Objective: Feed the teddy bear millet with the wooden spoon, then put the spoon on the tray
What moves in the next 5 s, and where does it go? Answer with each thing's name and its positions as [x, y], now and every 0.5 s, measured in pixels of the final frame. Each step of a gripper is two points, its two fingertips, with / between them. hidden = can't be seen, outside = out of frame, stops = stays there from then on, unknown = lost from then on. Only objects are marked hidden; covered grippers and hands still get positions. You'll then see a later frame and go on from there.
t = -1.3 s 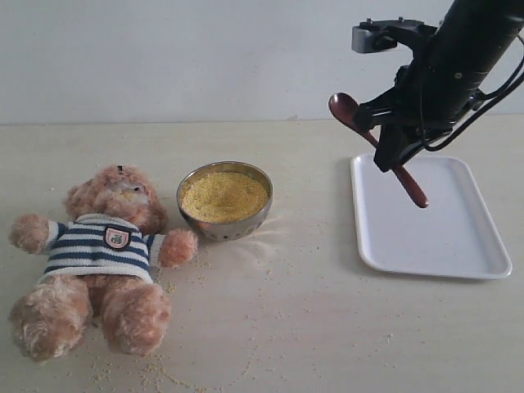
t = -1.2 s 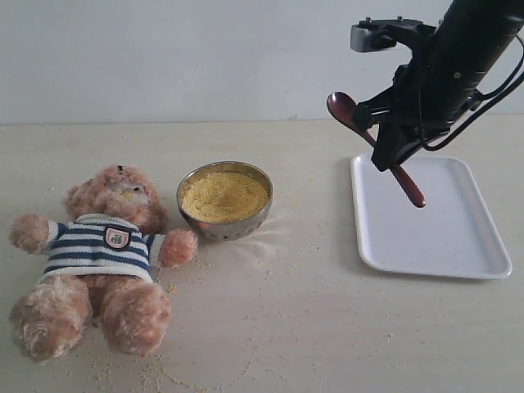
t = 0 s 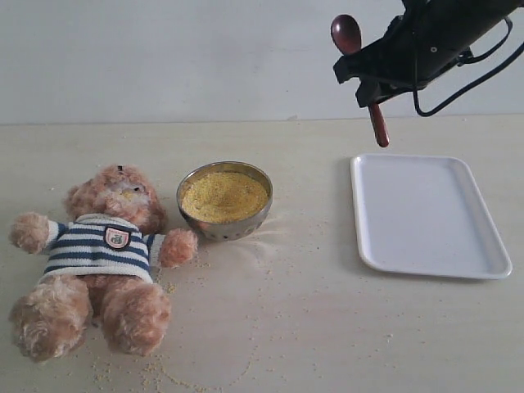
dark wooden spoon: [360, 77] [384, 30] [413, 30] [433, 95] [426, 152] [420, 174] [414, 172] [413, 181] [414, 191] [413, 200] [412, 202]
robot's right gripper: [357, 102]/[366, 100] [373, 80]/[382, 78] outside [419, 150]/[428, 151] [423, 194]/[432, 193] [413, 205]/[422, 205] [408, 184]/[416, 183] [410, 208]/[419, 208] [410, 207]/[419, 206] [407, 214]/[421, 214] [412, 187]/[436, 185]

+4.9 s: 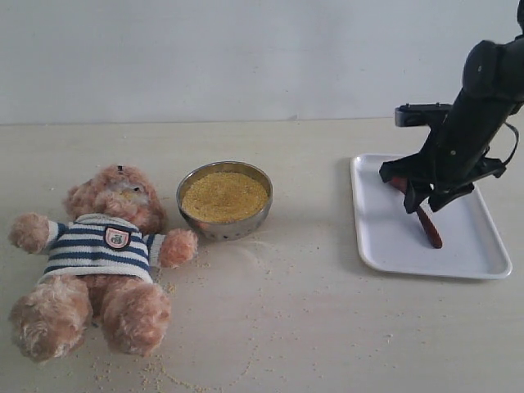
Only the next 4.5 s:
robot's right gripper: [404, 206]/[431, 205] [481, 101]/[482, 101] outside outside outside stops

